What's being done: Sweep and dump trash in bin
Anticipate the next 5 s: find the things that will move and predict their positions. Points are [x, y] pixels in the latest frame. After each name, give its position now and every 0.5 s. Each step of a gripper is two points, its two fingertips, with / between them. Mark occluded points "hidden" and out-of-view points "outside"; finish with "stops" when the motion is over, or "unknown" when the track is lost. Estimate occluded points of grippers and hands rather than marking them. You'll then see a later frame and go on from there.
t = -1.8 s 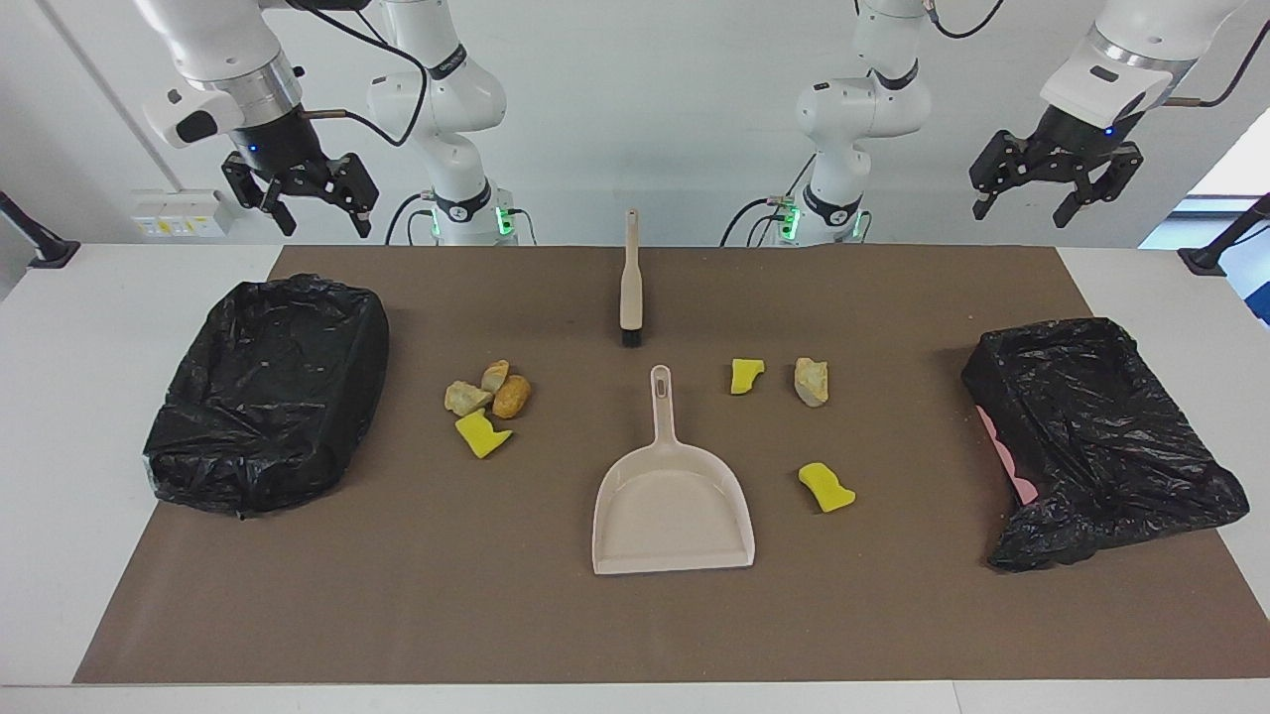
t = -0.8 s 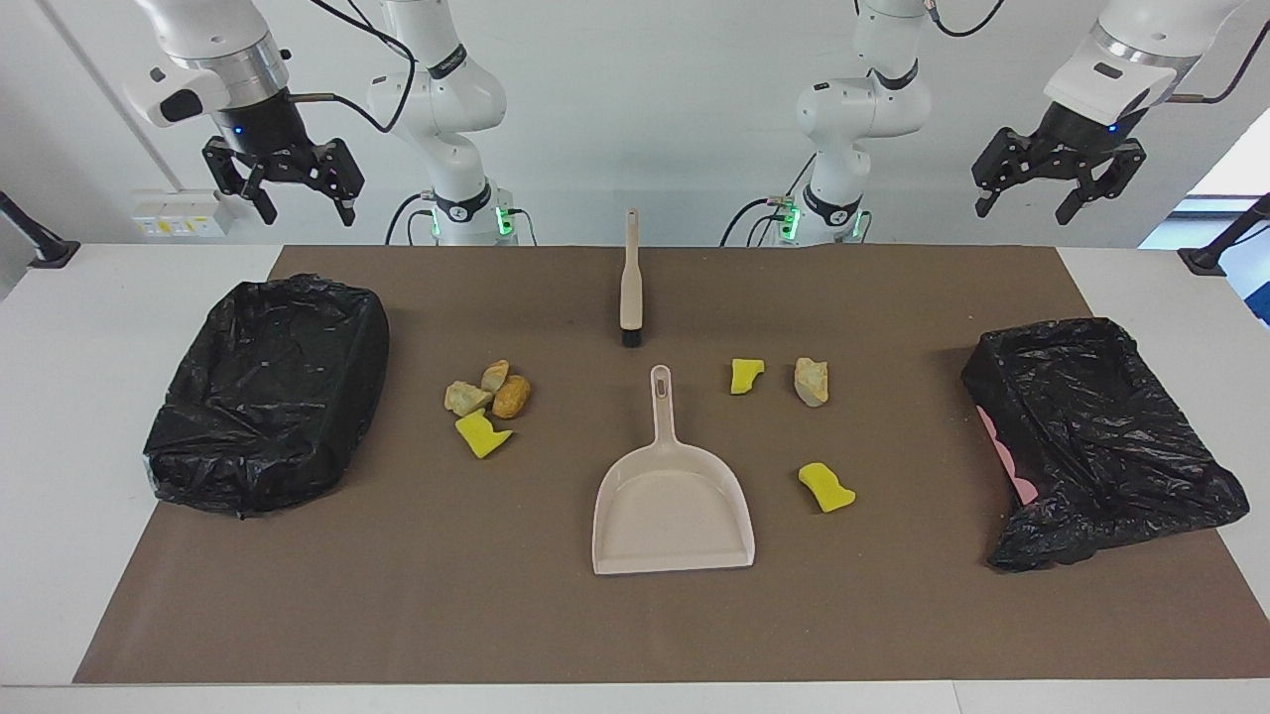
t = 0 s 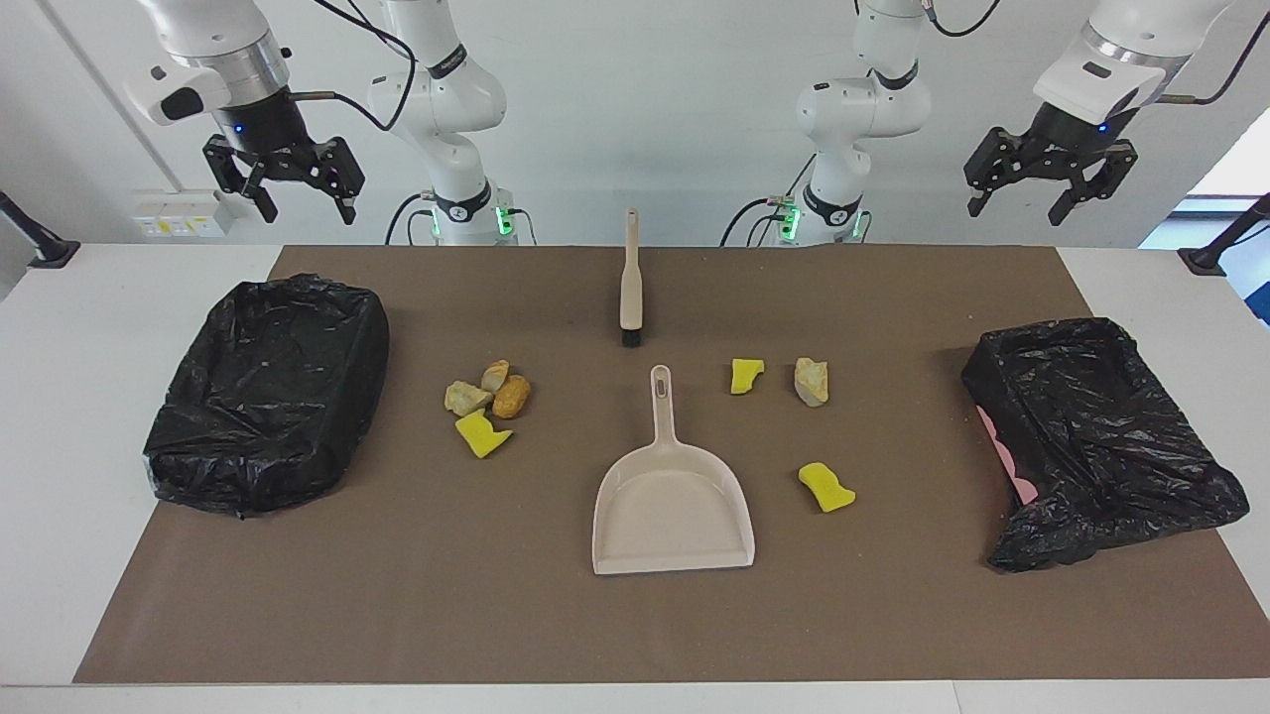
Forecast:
beige hand brush: [631, 282] [631, 282] [631, 282] [631, 282] [631, 282] [631, 282] [631, 282] [631, 282] [640, 282] [676, 286] [746, 313]
robot's left gripper: [978, 212]/[1053, 218] [950, 211]/[1024, 220] [856, 213]/[925, 222] [740, 227]/[801, 234] [672, 231]/[725, 237] [628, 247]/[675, 251] [621, 248]/[666, 253] [621, 247]/[653, 250] [636, 245]/[648, 246] [664, 240]/[677, 239] [716, 262]/[729, 258]
robot's right gripper: [275, 218]/[348, 220] [275, 218]/[348, 220] [275, 218]/[348, 220] [275, 218]/[348, 220] [275, 218]/[348, 220] [275, 218]/[348, 220] [276, 218]/[348, 220] [276, 218]/[348, 221] [276, 218]/[348, 220] [280, 219]/[353, 221] [320, 225]/[392, 225]

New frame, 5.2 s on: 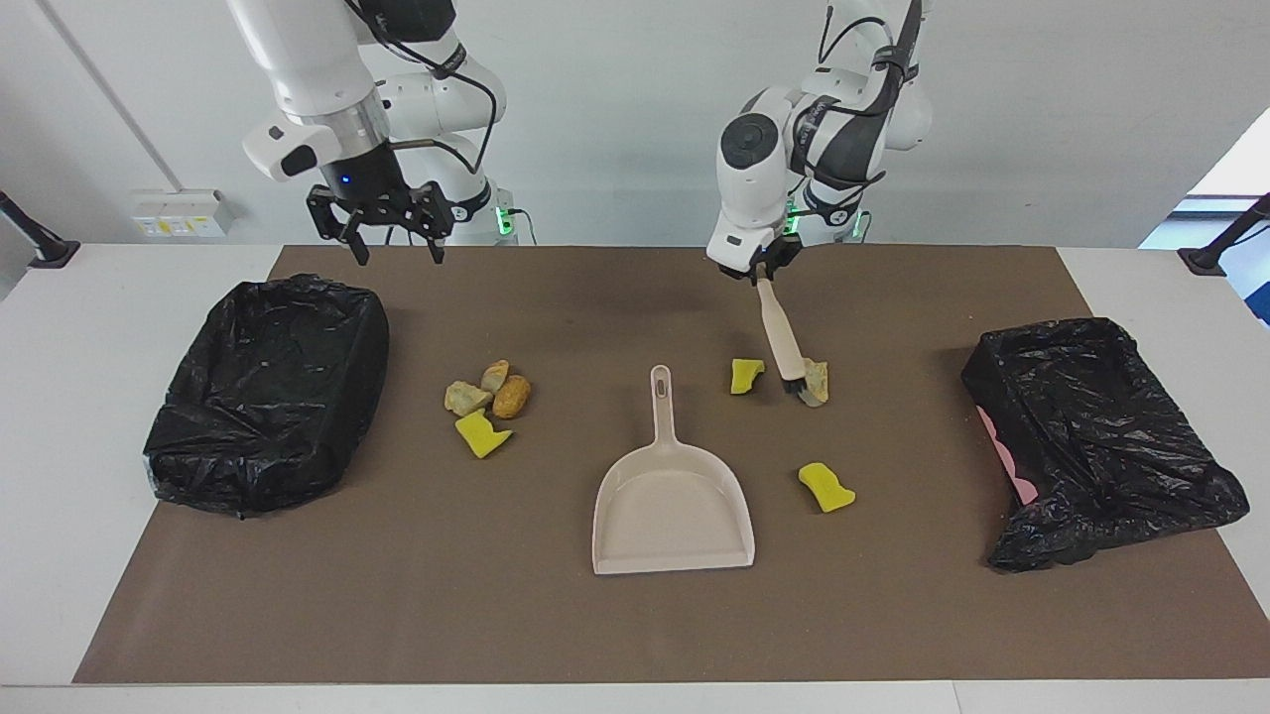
beige hand brush: [780, 329] [868, 353] [850, 362] [812, 366] [849, 383] [899, 419] [915, 470] [861, 457] [805, 406] [818, 350] [840, 327]
beige dustpan: [671, 492] [671, 492] [671, 492] [671, 492] [674, 495] [675, 495] [636, 474] [607, 418] [612, 389] [625, 371] [629, 368]
yellow sponge piece with green back: [825, 486] [825, 486] [825, 486] [825, 486] [825, 486] [825, 486] [823, 484] [797, 465] [742, 415] [760, 382] [791, 371]
large beige food chunk: [810, 381] [810, 381] [810, 381] [784, 379] stops
robot's left gripper: [752, 281]/[766, 278] [829, 305]/[842, 299] [819, 316]/[831, 310] [797, 311]/[811, 311] [848, 321]/[864, 324] [905, 358]/[921, 362] [931, 416]/[948, 421] [899, 407]/[912, 416] [851, 360]/[862, 370] [856, 288]/[869, 297] [844, 267]/[858, 269]
robot's right gripper: [367, 260]/[436, 259] [531, 360]/[594, 360] [618, 400]/[674, 394] [627, 403]/[682, 397] [636, 412]/[664, 408] [637, 413]/[656, 408] [586, 388]/[605, 381] [525, 351]/[540, 338] [519, 356]/[527, 341] [544, 354]/[547, 339] [552, 361]/[554, 346]

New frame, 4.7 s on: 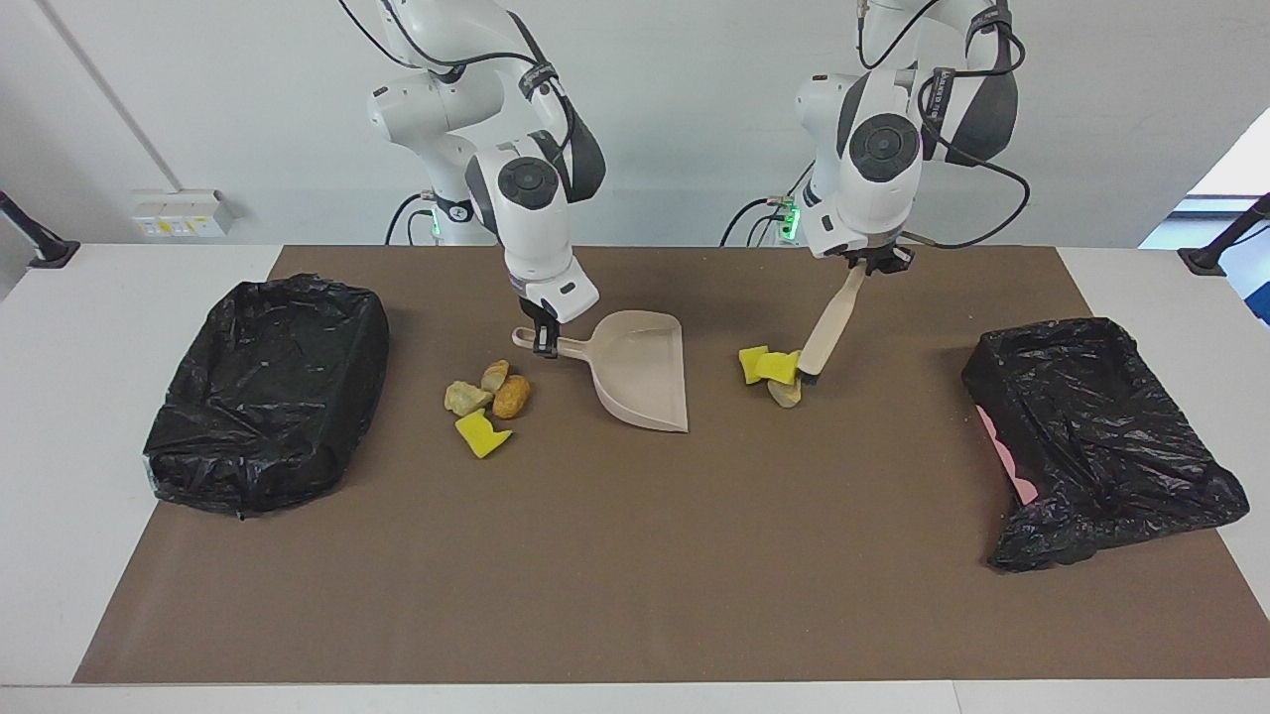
beige hand brush: [831, 323] [847, 329] [817, 337] [772, 346] [696, 327] [681, 315] [688, 304] [680, 289] [669, 283] [661, 282] [654, 280]
beige dustpan: [627, 367] [631, 369] [629, 371] [624, 365] [623, 366] [623, 367] [623, 367] [597, 370] [529, 361] [371, 327] [253, 309]
small yellow sponge piece: [752, 363] [752, 363] [750, 363] [714, 381] [644, 389] [620, 391] [617, 392] [586, 395] [506, 383] [342, 346] [231, 327]
yellow sponge piece with green back: [780, 365] [799, 375] [794, 347] [756, 351] [672, 343] [651, 341] [653, 341] [631, 345] [570, 335] [419, 300] [310, 287]
large beige food chunk: [784, 385] [788, 383] [780, 381] [751, 388] [670, 376] [646, 374] [645, 375] [618, 377] [546, 367] [387, 330] [275, 314]
robot's left gripper: [855, 266]/[870, 272] [842, 269]/[856, 269] [798, 286]/[811, 285] [745, 301]/[757, 298] [681, 283]/[693, 283] [650, 271]/[663, 271] [664, 260]/[676, 256] [661, 240]/[673, 237] [648, 240]/[660, 238] [643, 246]/[655, 245] [635, 250]/[663, 247]
robot's right gripper: [551, 357]/[553, 342] [553, 368]/[554, 353] [552, 367]/[554, 352] [547, 354]/[549, 339] [546, 355]/[549, 340] [545, 355]/[549, 340] [545, 355]/[548, 340] [531, 356]/[536, 341] [444, 333]/[453, 318] [272, 292]/[284, 277] [120, 255]/[136, 242]

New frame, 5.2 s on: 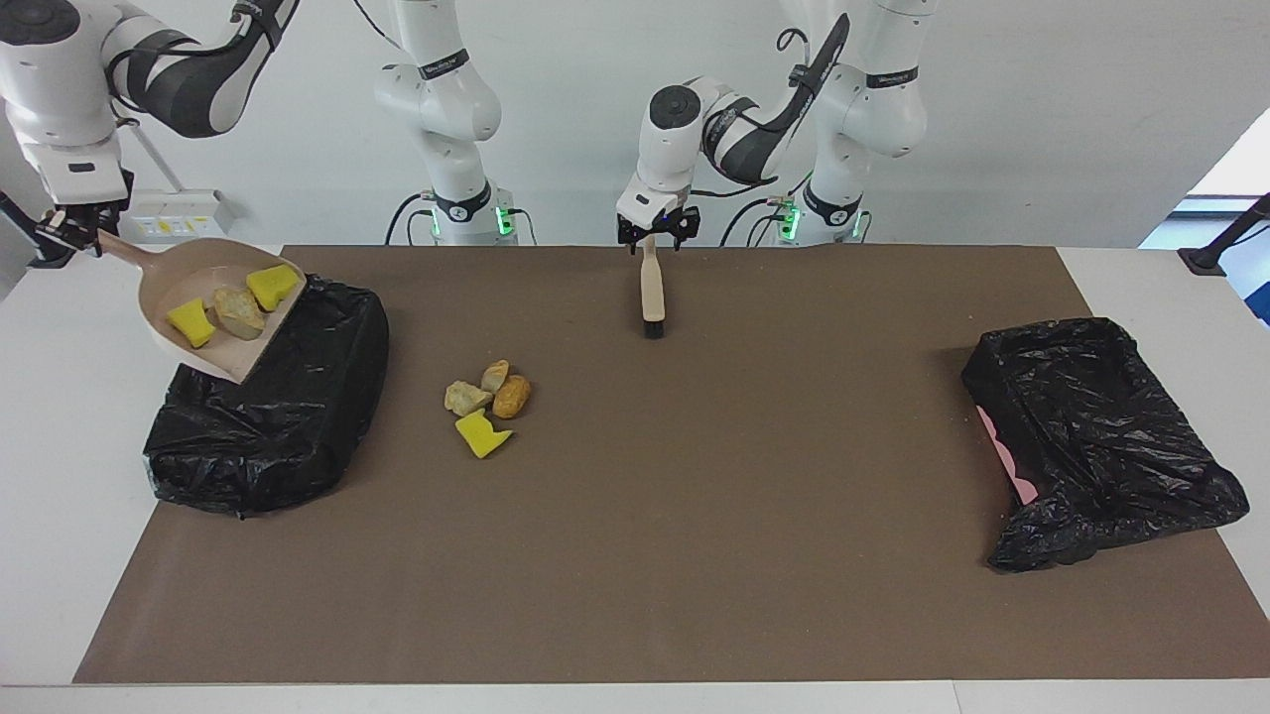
beige dustpan: [210, 303] [189, 305] [160, 300] [162, 287] [247, 290] [401, 324] [523, 387] [613, 451] [658, 473] stops
small yellow sponge piece: [193, 321] [204, 331] [225, 333] [236, 360] stops
yellow sponge piece with green back: [272, 286] [310, 309] [312, 319] stops
large beige food chunk: [236, 311] [307, 338] [330, 348] stops
robot's left gripper: [632, 252]/[672, 249] [656, 277]/[708, 277] [731, 284]/[791, 287] [834, 258]/[900, 265] [911, 227]/[979, 234] [951, 220]/[1022, 229] stops
robot's right gripper: [92, 252]/[106, 238] [69, 262]/[79, 246] [51, 261]/[57, 242] [47, 243]/[49, 223] [151, 227]/[158, 209] [311, 258]/[324, 244] [458, 301]/[477, 293] [577, 360]/[598, 356] [649, 381]/[669, 381] [654, 397]/[673, 397] [638, 396]/[674, 394]

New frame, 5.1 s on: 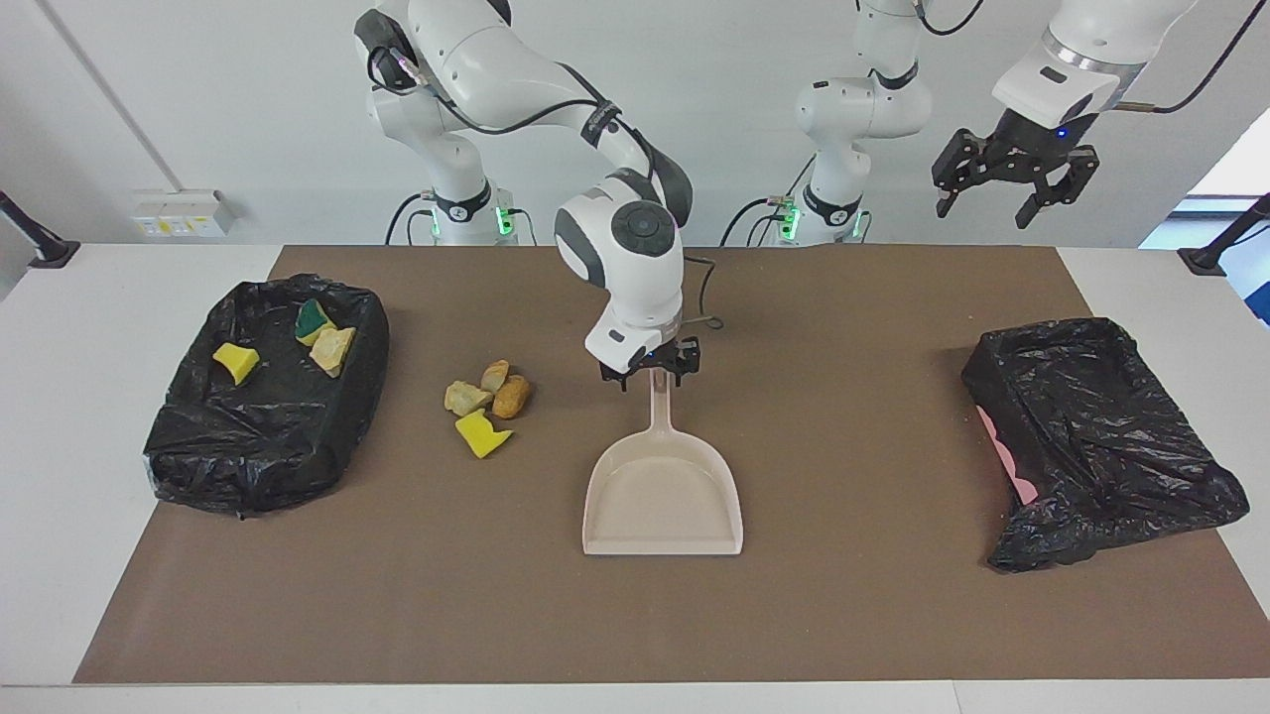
beige hand brush: hidden [651, 274] [651, 274] [651, 274] [651, 274] [651, 274] [651, 274] hidden hidden [617, 278] [567, 295]
robot's left gripper: [945, 213]/[1019, 222] [945, 214]/[1019, 224] [929, 239]/[1005, 250] [865, 321]/[939, 332] [757, 363]/[825, 371] [663, 399]/[723, 402] [635, 394]/[690, 396] [633, 389]/[687, 391] [637, 386]/[679, 389] [655, 392]/[674, 394] [684, 367]/[702, 373]
robot's right gripper: [624, 385]/[673, 381] [625, 302]/[680, 294] [632, 270]/[685, 262] [632, 238]/[680, 230] [627, 233]/[673, 225] [629, 239]/[673, 230] [628, 237]/[667, 229] [641, 238]/[654, 235] [635, 237]/[648, 234] [602, 233]/[615, 230] [562, 247]/[576, 245]

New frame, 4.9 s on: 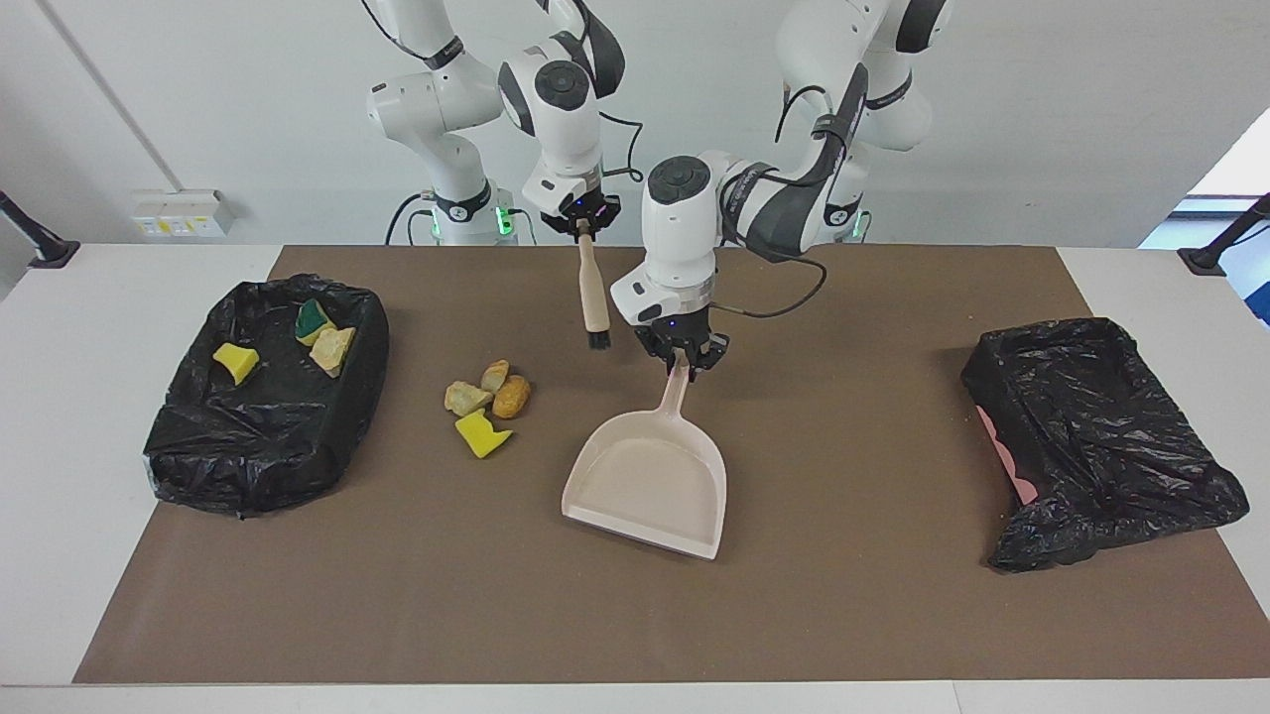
beige hand brush: [591, 288] [507, 313] [426, 336] [409, 352] [426, 356] [485, 359] [519, 357] [566, 327] [463, 426] [526, 406] [571, 387]
beige dustpan: [649, 470] [641, 445] [634, 416] [629, 394] [629, 388] [629, 374] stops
notched yellow sponge piece: [482, 432] [482, 432] [482, 432] [482, 432] [485, 434] [499, 442] [506, 444] [506, 444] [506, 444] [565, 404] [601, 379]
beige food chunk: [466, 397] [466, 397] [466, 397] [466, 397] [475, 398] [521, 402] [554, 401] [608, 404] [609, 405] [620, 386] [627, 375]
small tan food chunk: [494, 375] [494, 375] [494, 375] [494, 375] [498, 375] [519, 373] [551, 371] [613, 358] stops
brown potato-like piece: [512, 397] [512, 397] [512, 397] [512, 397] [517, 396] [548, 392] [576, 391] [637, 406] stops
robot's left gripper: [671, 376]/[689, 380] [703, 360]/[717, 370] [711, 345]/[721, 358] [708, 328]/[717, 341] [708, 321]/[717, 334] stops
robot's right gripper: [579, 240]/[593, 238] [500, 258]/[515, 257] [403, 280]/[419, 278] [405, 297]/[420, 296] [435, 304]/[450, 303] [511, 302]/[524, 299] [561, 284]/[574, 279] [470, 285]/[486, 281] [411, 375]/[427, 370] [506, 354]/[519, 348] [564, 301]/[577, 294]

